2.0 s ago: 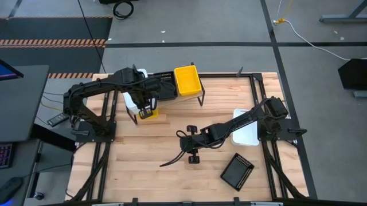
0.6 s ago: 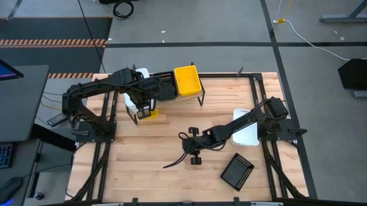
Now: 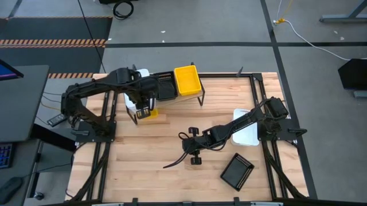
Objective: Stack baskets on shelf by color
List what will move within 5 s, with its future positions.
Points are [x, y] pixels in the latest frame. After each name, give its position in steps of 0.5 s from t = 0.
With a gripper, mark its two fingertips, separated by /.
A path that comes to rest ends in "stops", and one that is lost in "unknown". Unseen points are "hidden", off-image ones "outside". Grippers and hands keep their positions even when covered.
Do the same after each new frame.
robot's left gripper: [145, 103]/[146, 106] [149, 105]/[150, 108] [143, 129]/[143, 132] [144, 136]/[144, 139] [149, 147]/[149, 149] [165, 148]/[165, 150] [162, 138]/[162, 140] [152, 126]/[152, 130] [151, 125]/[151, 131] [159, 148]/[158, 154] [154, 140]/[154, 146]
robot's right gripper: [186, 150]/[186, 147] [185, 148]/[185, 145] [181, 141]/[181, 138] [173, 136]/[173, 131] [171, 138]/[171, 131] [195, 150]/[195, 143] [204, 154]/[206, 147] [191, 142]/[193, 135] [188, 141]/[189, 134] [181, 142]/[180, 135] [170, 128]/[169, 123]

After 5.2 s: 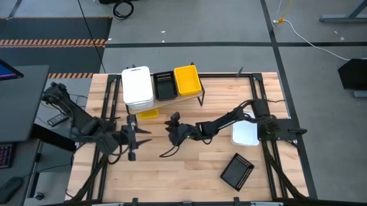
white plastic basket: [137, 86] [137, 86] [137, 86] [137, 86] [137, 86] [137, 85] [136, 83] [135, 81] stops
yellow plastic basket: [146, 106] [146, 106] [146, 106] [147, 106] [146, 108] [146, 107] [146, 106] [146, 105] [146, 104] [148, 110] [152, 117]
robot's left gripper: [152, 133]/[152, 139] [153, 120]/[155, 125] [154, 121]/[156, 126] [155, 121]/[157, 126] [155, 123]/[156, 129] [154, 126]/[155, 132] stops
robot's right gripper: [166, 127]/[165, 122] [159, 122]/[157, 116] [159, 122]/[158, 116] [154, 121]/[152, 114] [148, 130]/[146, 124] [149, 124]/[148, 118] [151, 120]/[150, 114] [151, 116]/[151, 111] [153, 115]/[153, 110] [154, 116]/[154, 115] [156, 129]/[156, 129]

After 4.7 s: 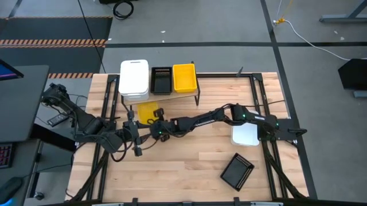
yellow plastic basket: [149, 113] [155, 120] [165, 111] [176, 85] [182, 73] [184, 74] [185, 76] stops
robot's left gripper: [154, 126]/[156, 132] [154, 126]/[156, 132] [154, 126]/[155, 132] [154, 126]/[155, 132] [154, 126]/[155, 132] [154, 125]/[156, 131] [155, 125]/[156, 131] [155, 125]/[156, 131] [154, 125]/[156, 131] [163, 127]/[164, 133] [172, 156]/[169, 161]
robot's right gripper: [154, 121]/[154, 121] [161, 135]/[161, 134] [174, 130]/[174, 129] [183, 95]/[183, 94] [189, 78]/[189, 78] [189, 83]/[189, 82] [188, 86]/[188, 86] [189, 87]/[189, 82] [194, 101]/[194, 95] [209, 138]/[212, 132] [219, 163]/[223, 157]

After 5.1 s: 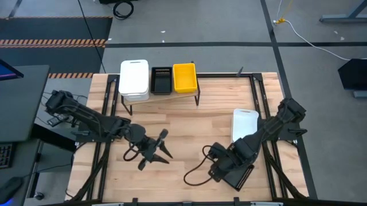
black perforated basket: [237, 172] [237, 172] [237, 172] [237, 172] [237, 171] [236, 171] [232, 168] [218, 161] [197, 147] [179, 136] [177, 139]
robot's left gripper: [172, 158]/[169, 163] [175, 166]/[171, 171] [175, 167]/[171, 172] [175, 163]/[171, 168] [171, 162]/[168, 167] [172, 161]/[168, 166] [171, 161]/[168, 166] [169, 160]/[166, 165] [164, 155]/[161, 160] stops
robot's right gripper: [217, 167]/[221, 162] [216, 169]/[220, 165] [218, 169]/[223, 164] [231, 172]/[235, 166] [227, 175]/[231, 169] [229, 187]/[233, 182] [228, 182]/[230, 180] [211, 171]/[211, 171] [183, 149]/[183, 149] [177, 152]/[177, 150] [177, 154]/[178, 146]

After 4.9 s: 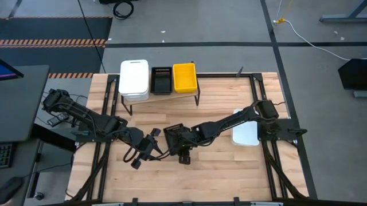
black perforated basket: [177, 139] [177, 139] [177, 139] [177, 139] [176, 136] [171, 128] [169, 126] [169, 126] [172, 122] [175, 116] [169, 93]
robot's left gripper: [164, 155]/[161, 160] [179, 147]/[178, 152] [177, 153]/[176, 158] [180, 153]/[180, 158] [180, 152]/[180, 156] [181, 152]/[181, 156] [177, 136]/[178, 141] [176, 134]/[178, 140] [174, 142]/[174, 142] [170, 135]/[170, 135] [169, 109]/[169, 109]
robot's right gripper: [176, 154]/[177, 147] [203, 146]/[205, 139] [226, 146]/[229, 139] stops

